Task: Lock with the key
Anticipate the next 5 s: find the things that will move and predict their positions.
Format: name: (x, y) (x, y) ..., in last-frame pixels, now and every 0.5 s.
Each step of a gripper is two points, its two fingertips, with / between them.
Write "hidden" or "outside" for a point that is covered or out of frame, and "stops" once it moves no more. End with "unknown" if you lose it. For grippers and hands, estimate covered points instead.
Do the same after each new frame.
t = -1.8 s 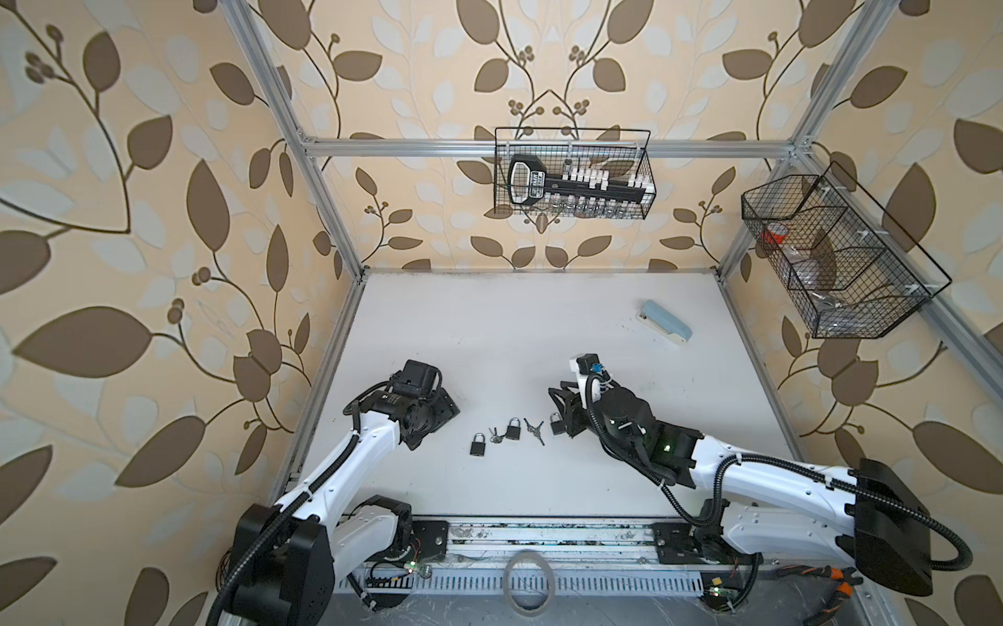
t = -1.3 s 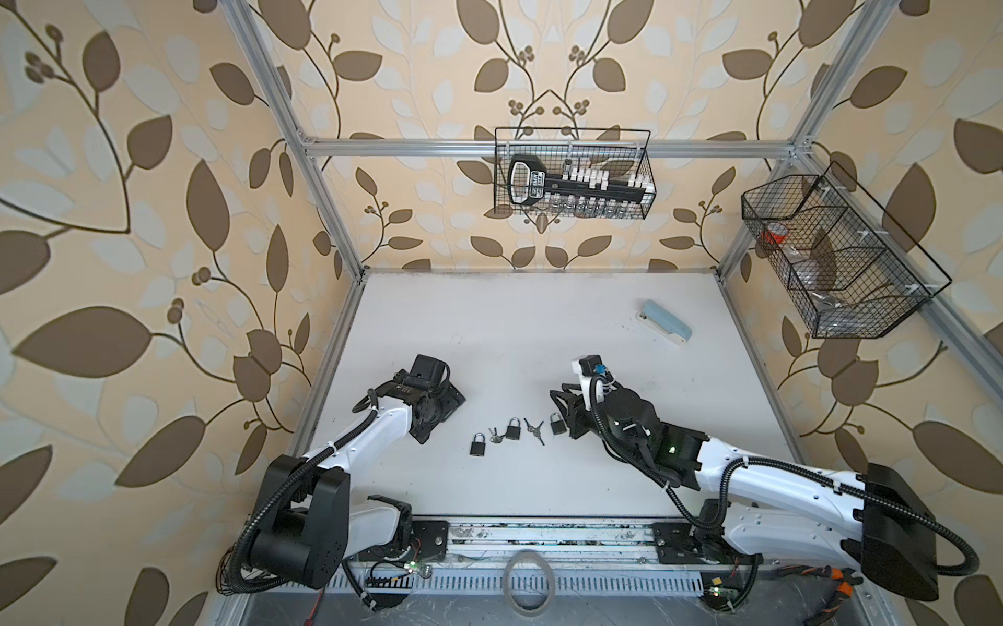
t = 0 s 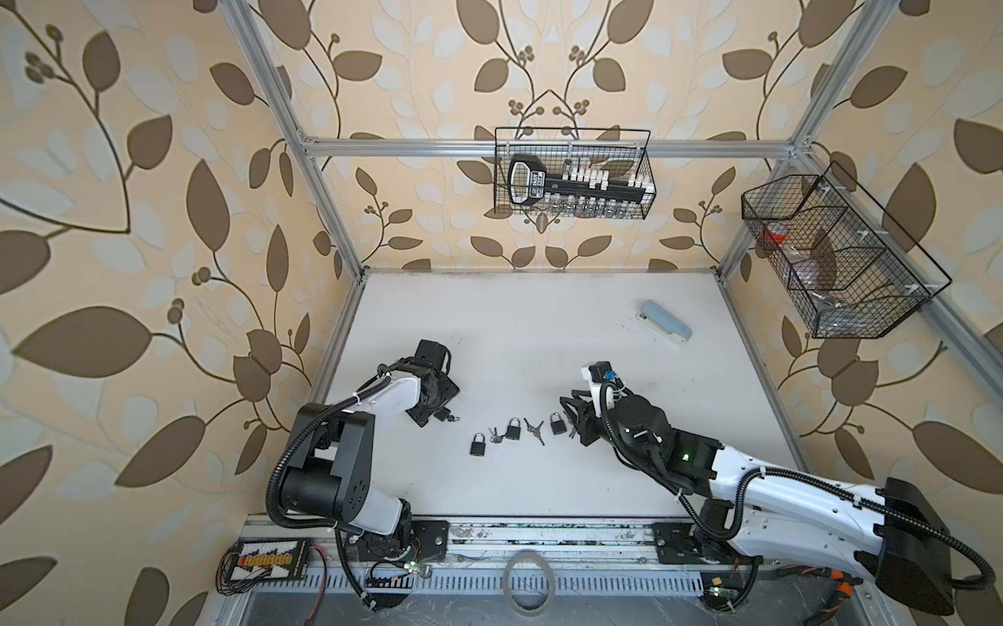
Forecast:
black padlock: (442, 412) hidden hidden (444, 412) (444, 413) (455, 383) (496, 354) (506, 339) (505, 334) (505, 329) (518, 325)
small silver key with ring: (453, 418) (448, 422) (444, 424) (444, 423) (447, 424) (459, 399) (504, 373) (516, 357) hidden hidden hidden
robot's left gripper: (426, 414)/(449, 394) (423, 430)/(446, 410) (426, 422)/(448, 408) (431, 416)/(448, 407) (436, 413)/(447, 408) (445, 387)/(454, 378) (493, 359)/(501, 350) (500, 342)/(507, 334) (502, 336)/(507, 327) (502, 334)/(507, 326) (493, 339)/(512, 317)
robot's right gripper: (562, 399)/(572, 394) (562, 400)/(572, 395) (563, 402)/(574, 396) (563, 402)/(573, 396) (564, 403)/(575, 398) (549, 390)/(560, 385) (519, 374)/(532, 361) (514, 356)/(529, 343) (506, 345)/(518, 335) (503, 337)/(509, 332) (510, 334)/(513, 332)

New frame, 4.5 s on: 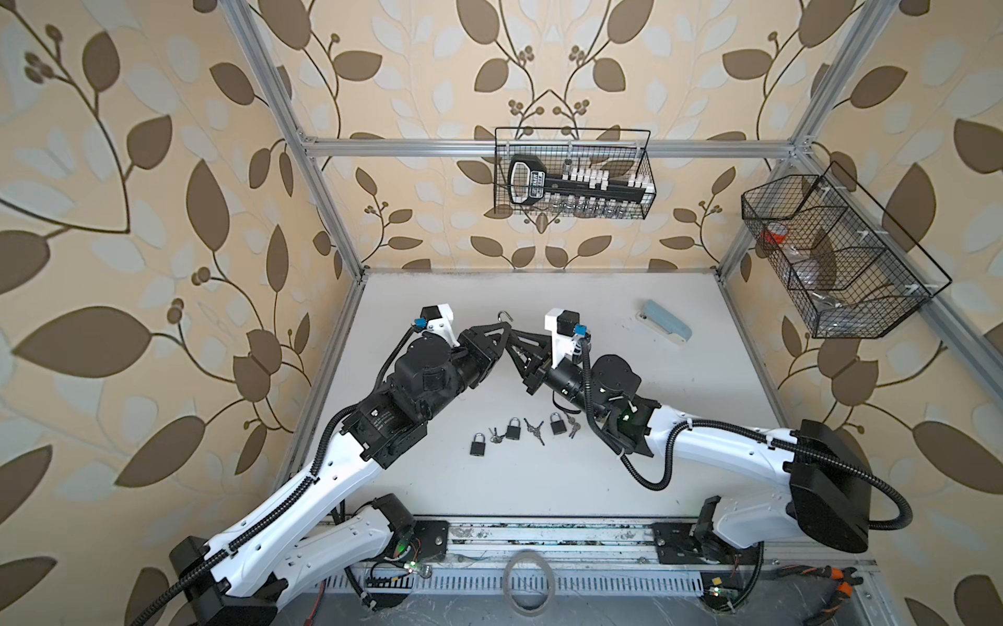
black padlock: (505, 329) (518, 325) (573, 316) (577, 338) (577, 348) (577, 349) (581, 354) (583, 355) (591, 358) (583, 354) (578, 361)
robot's left gripper: (502, 334)/(507, 326) (493, 339)/(512, 317) (489, 310)/(529, 343) (544, 332)/(550, 390) (562, 344)/(560, 400) (565, 344)/(563, 398) (569, 345)/(566, 393) (570, 354)/(568, 386) (553, 340)/(560, 379) (552, 350)/(560, 379) (556, 353)/(563, 380)
robot's right gripper: (503, 337)/(509, 332) (510, 334)/(513, 332) (579, 319)/(582, 317) (582, 348)/(583, 344) (578, 357)/(579, 353) (578, 358)/(578, 354) (582, 362)/(582, 357) (585, 358)/(585, 353) (595, 361)/(595, 355) (584, 353)/(584, 347) (581, 364)/(581, 357)

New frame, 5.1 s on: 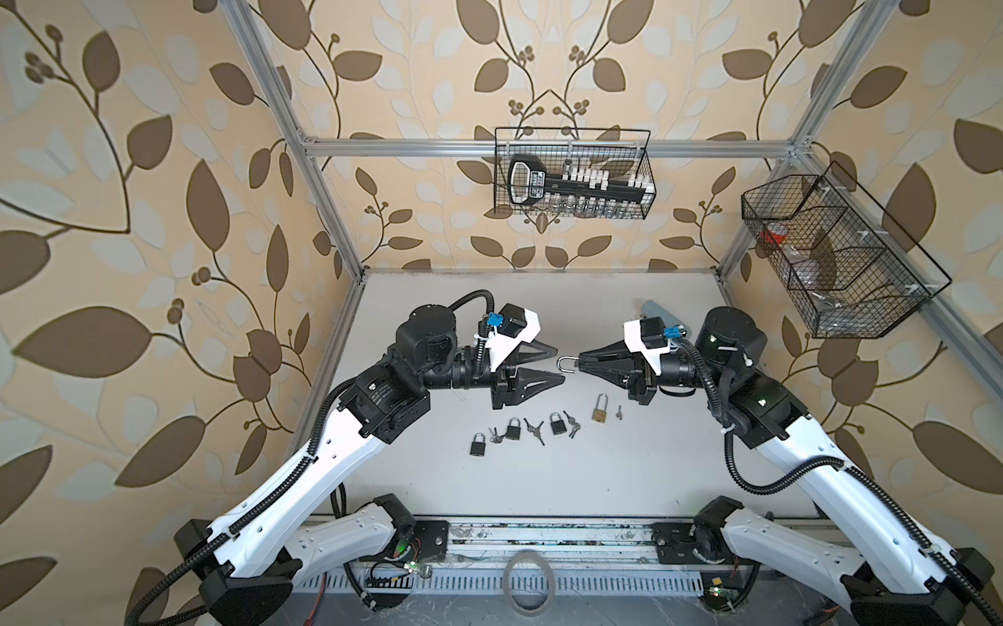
black padlock: (577, 363) (578, 366) (577, 367) (573, 369) (569, 371) (570, 375) (570, 375) (569, 374) (569, 372) (523, 330) (524, 329)
small silver key with ring: hidden hidden hidden hidden hidden hidden hidden hidden (583, 379) (540, 332) (543, 333)
robot's left gripper: (557, 354)/(563, 379) (561, 363)/(562, 368) (561, 366)/(561, 368) (559, 369)/(559, 370) (565, 364)/(566, 366) (558, 370)/(558, 371) (550, 364)/(557, 394) (560, 367)/(563, 380) (558, 370)/(559, 372) (506, 324)/(507, 324) (514, 326)/(514, 327)
robot's right gripper: (580, 365)/(580, 359) (580, 369)/(580, 362) (579, 371)/(579, 364) (574, 375)/(573, 368) (557, 378)/(556, 371) (561, 384)/(561, 378) (564, 384)/(564, 378) (563, 385)/(563, 379) (560, 392)/(562, 363) (588, 354)/(591, 327) (578, 356)/(573, 330)

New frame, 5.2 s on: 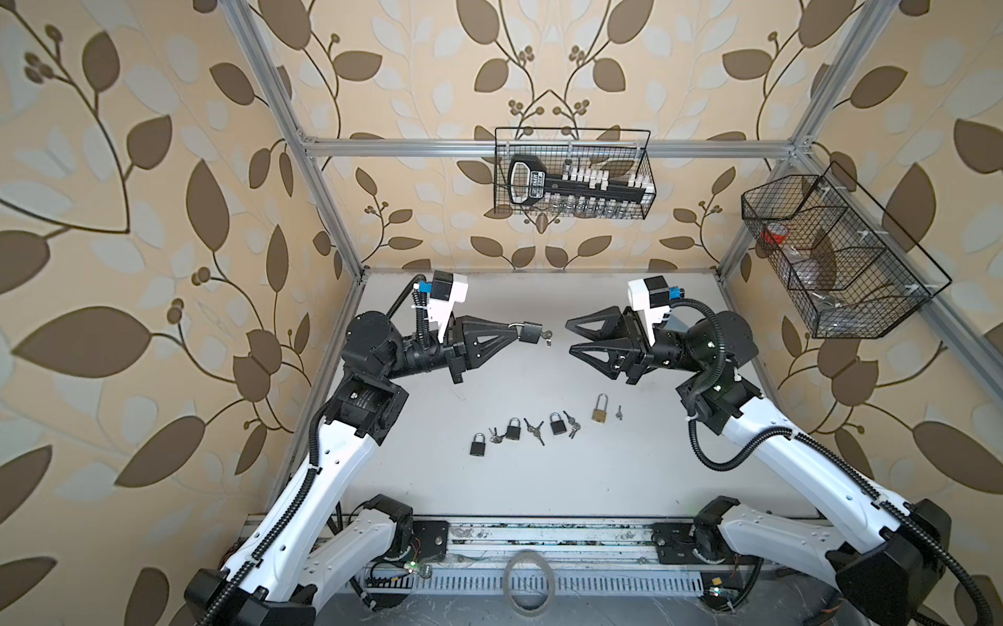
black padlock: (527, 332) (528, 334) (529, 336) (538, 340) (578, 347) (539, 360) (537, 370) stops
small silver key with ring: (547, 336) (560, 344) (574, 352) (592, 361) (630, 376) (597, 376) (582, 373) (569, 370) (558, 368) stops
robot's left gripper: (515, 331)/(515, 332) (521, 336)/(521, 337) (521, 339)/(522, 340) (522, 329)/(522, 330) (574, 344)/(575, 344) (537, 356)/(538, 356) (535, 368)/(536, 368) (528, 371)/(538, 369) (506, 355)/(527, 355) (491, 349)/(515, 349) (461, 344)/(496, 345)
robot's right gripper: (571, 347)/(567, 325) (555, 345)/(552, 334) (552, 341)/(551, 340) (595, 354)/(596, 353) (633, 377)/(633, 377) (601, 374)/(602, 374) (580, 370)/(580, 370) (576, 370)/(577, 370) (557, 365)/(558, 365) (553, 367)/(555, 367) (557, 360)/(578, 361)

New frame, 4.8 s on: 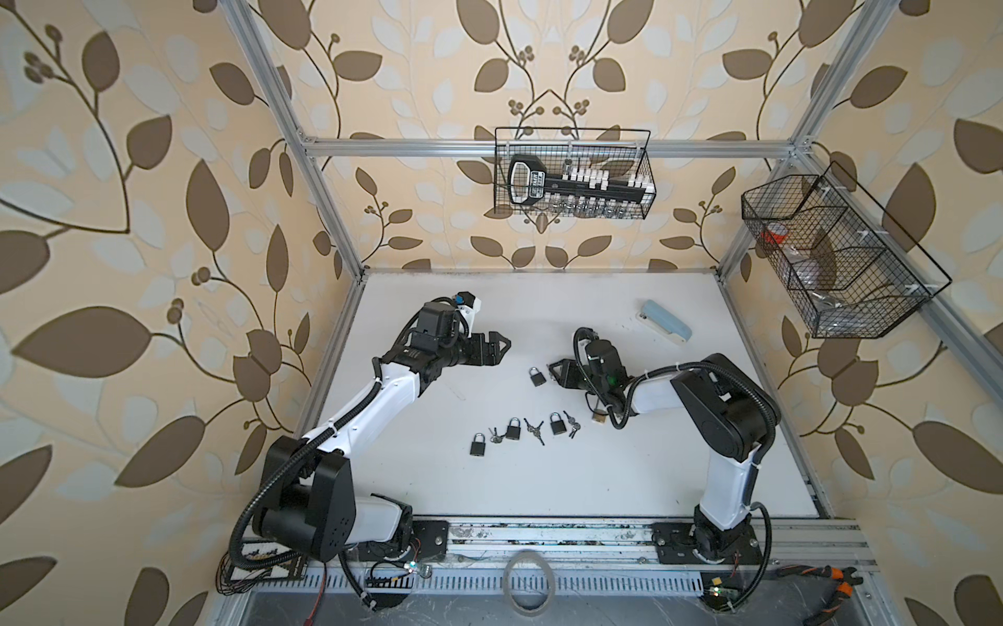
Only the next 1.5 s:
robot's left gripper: (478, 342)/(509, 344) (426, 356)/(466, 358) (413, 363)/(452, 365) (405, 368)/(442, 366)
robot's right gripper: (551, 366)/(562, 368) (612, 337)/(646, 341) (654, 343)/(695, 347) (658, 358)/(698, 363)

